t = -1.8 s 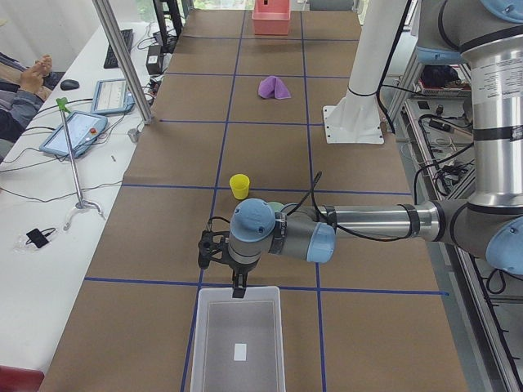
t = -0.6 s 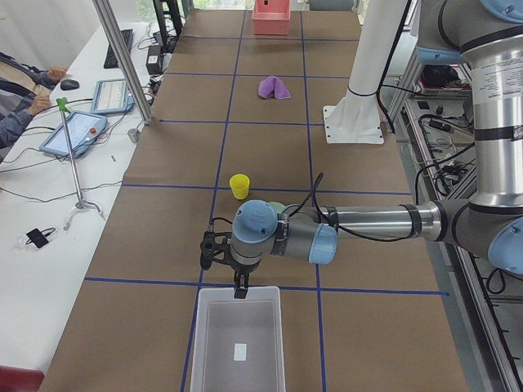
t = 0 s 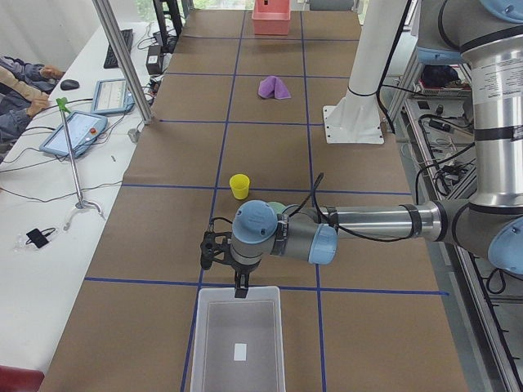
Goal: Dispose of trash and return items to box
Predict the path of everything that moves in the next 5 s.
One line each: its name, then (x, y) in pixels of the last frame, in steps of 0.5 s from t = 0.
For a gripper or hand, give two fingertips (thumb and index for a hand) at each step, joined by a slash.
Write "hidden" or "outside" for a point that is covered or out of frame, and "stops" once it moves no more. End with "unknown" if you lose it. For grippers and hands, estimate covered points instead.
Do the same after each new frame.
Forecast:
pale green bowl: (274, 217) hidden hidden hidden (274, 217) (274, 216) (273, 218) (261, 233) (255, 241) hidden hidden
human hand on the right: (56, 77)/(64, 74) (41, 91)/(49, 93) outside outside outside outside outside outside outside outside outside
robot's left gripper: (238, 288)/(241, 257) (240, 265)/(243, 236) (252, 234)/(254, 210) (258, 231)/(264, 211) (259, 241)/(265, 220) (262, 235)/(267, 215) (267, 231)/(268, 225) (260, 235)/(260, 235) (234, 268)/(234, 267) (221, 323)/(221, 322) (228, 359)/(229, 358)
robot's right gripper: (266, 9)/(264, 2) (266, 10)/(264, 3) (266, 10)/(264, 4) (266, 13)/(264, 7) (267, 15)/(264, 9) (267, 16)/(264, 10) stops

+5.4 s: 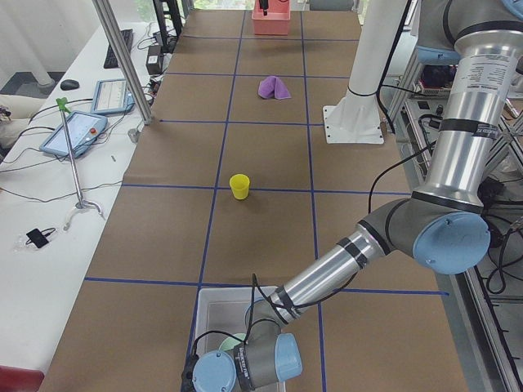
pale green bowl: (238, 354) (239, 359) (240, 365) stops
robot's left gripper: (237, 381)/(237, 380) (242, 388)/(242, 386) (240, 390)/(240, 385) outside/(224, 368) (195, 336)/(197, 307) (201, 248)/(205, 221) (222, 206)/(225, 185) (233, 200)/(236, 181) (232, 200)/(235, 184) (233, 199)/(235, 185) (235, 192)/(235, 189)

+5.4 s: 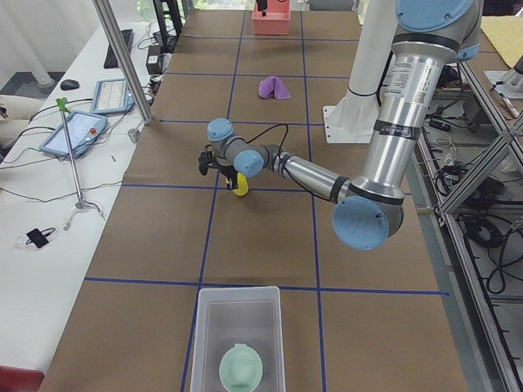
yellow cup: (239, 184) (226, 213) (213, 243) (214, 284) (215, 310) hidden hidden hidden hidden hidden hidden
robot's left gripper: (235, 188)/(235, 187) (224, 192)/(224, 191) (203, 255)/(203, 255) (197, 311)/(197, 311) (210, 329)/(210, 328) (212, 334)/(212, 333) (215, 333)/(215, 332) (218, 330)/(219, 329) (219, 329)/(219, 329) (209, 327)/(216, 309) (197, 282)/(205, 253)

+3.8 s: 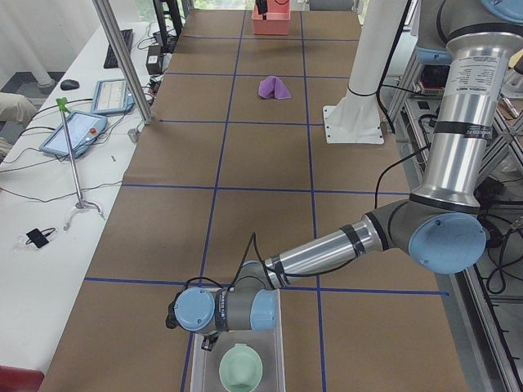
purple cloth: (274, 88) (274, 88) (274, 88) (274, 88) (274, 88) (274, 88) (274, 88) (270, 78) (266, 67) (262, 55) (265, 39)
robot's left gripper: (219, 329)/(219, 329) (216, 329)/(218, 323) (199, 314)/(210, 284) (204, 242)/(208, 217) (226, 193)/(227, 172) (231, 183)/(231, 162) stops
robot's right gripper: (265, 24)/(261, 19) (265, 24)/(260, 19) (263, 24)/(260, 19) (260, 28)/(258, 22) (260, 49)/(259, 41) (268, 74)/(268, 65) (272, 83)/(272, 73) (272, 86)/(272, 79) (269, 81)/(269, 81) (261, 45)/(261, 45) (259, 8)/(259, 7)

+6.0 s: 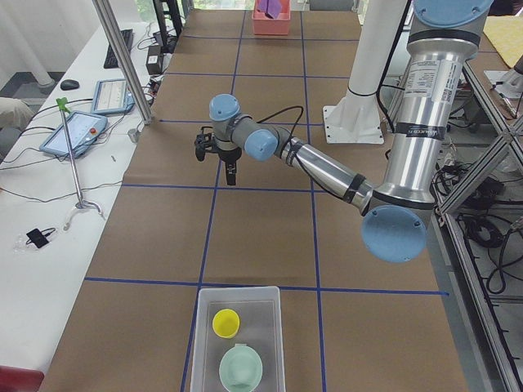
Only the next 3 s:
robot's left gripper: (232, 186)/(233, 165) (232, 199)/(236, 178) (224, 241)/(235, 217) (230, 278)/(240, 250) (239, 289)/(247, 260) stops
robot's right gripper: outside outside outside outside (258, 5)/outside stops

